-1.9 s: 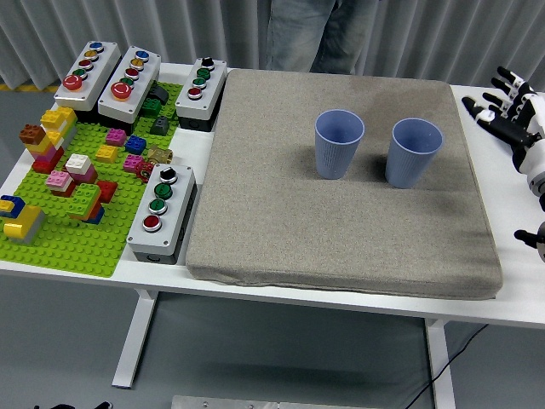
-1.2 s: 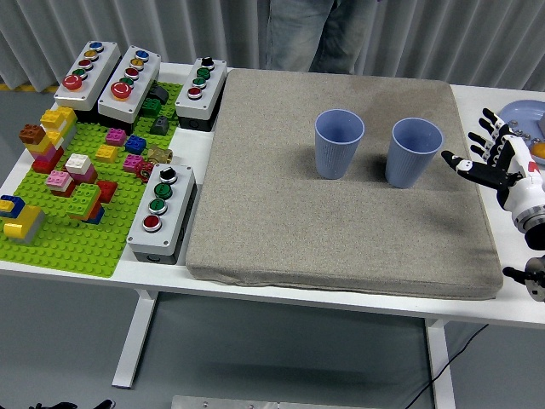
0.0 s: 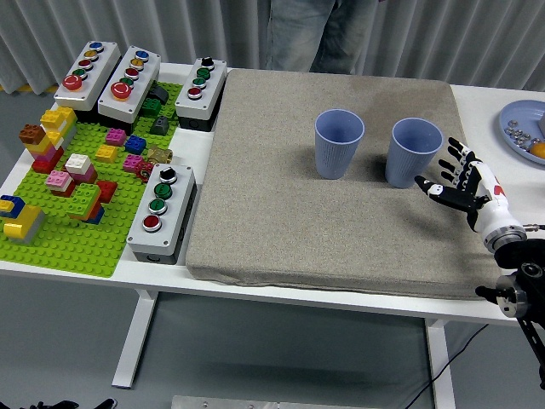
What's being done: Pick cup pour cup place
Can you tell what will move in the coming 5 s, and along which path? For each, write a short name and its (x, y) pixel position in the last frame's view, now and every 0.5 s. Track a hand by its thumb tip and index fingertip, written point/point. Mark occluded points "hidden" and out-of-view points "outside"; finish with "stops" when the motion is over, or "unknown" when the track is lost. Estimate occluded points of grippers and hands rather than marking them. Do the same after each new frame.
right robot hand: (417, 179)/(450, 140) (409, 175)/(441, 136) (406, 170)/(437, 133) (403, 169)/(434, 133) (402, 165)/(430, 130) (400, 163)/(427, 129) (398, 163)/(424, 131) (397, 162)/(421, 131) (396, 162)/(420, 130) stops

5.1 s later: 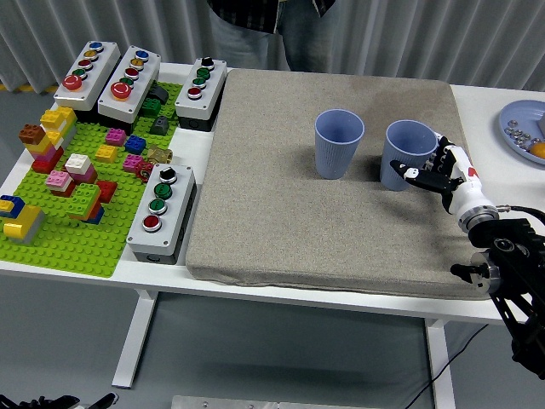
smooth blue plastic cup: (407, 155) (416, 143) (412, 124) (402, 107) (391, 107) (382, 97) (376, 97) stops
right robot hand: (393, 163)/(417, 131) (402, 154)/(425, 120) (398, 144)/(416, 101) (388, 131)/(404, 84) (380, 133)/(392, 82) (372, 126)/(381, 71) (367, 126)/(373, 69) (370, 124)/(374, 65) (371, 125)/(370, 66) stops

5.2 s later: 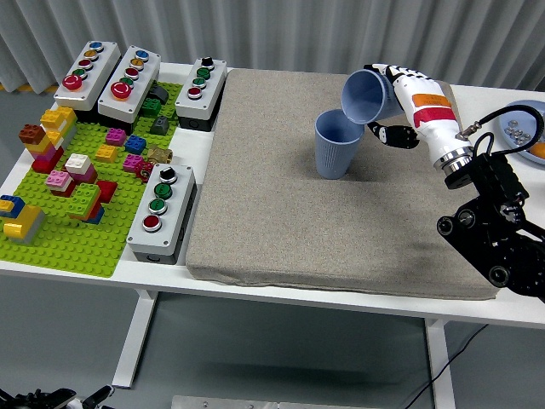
smooth blue plastic cup: (376, 95) (378, 93) (373, 96) (376, 95) (373, 97) (371, 98) (370, 96) (371, 94) (385, 94) (413, 107) (439, 131)
right robot hand: (370, 125)/(364, 68) (373, 122)/(365, 66) (372, 124)/(359, 69) (375, 122)/(361, 69) (375, 122)/(359, 70) (374, 122)/(355, 72) (375, 120)/(354, 71) (376, 118)/(354, 68) (382, 121)/(375, 67) (402, 126)/(414, 81) (424, 136)/(451, 110)

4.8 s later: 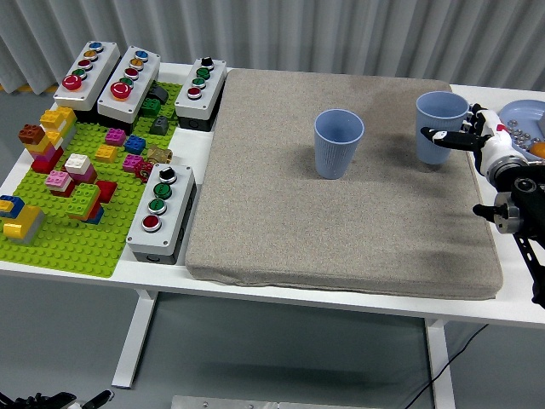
smooth blue plastic cup: (439, 126) (439, 139) (433, 139) (428, 146) (422, 148) stops
right robot hand: (424, 131)/(450, 104) (423, 143)/(451, 118) (417, 144)/(449, 120) (413, 152)/(443, 126) (406, 157)/(436, 128) (403, 165)/(434, 133) (414, 172)/(446, 137) (437, 171)/(473, 131) (475, 116)/(507, 80) (524, 52)/(536, 23) outside

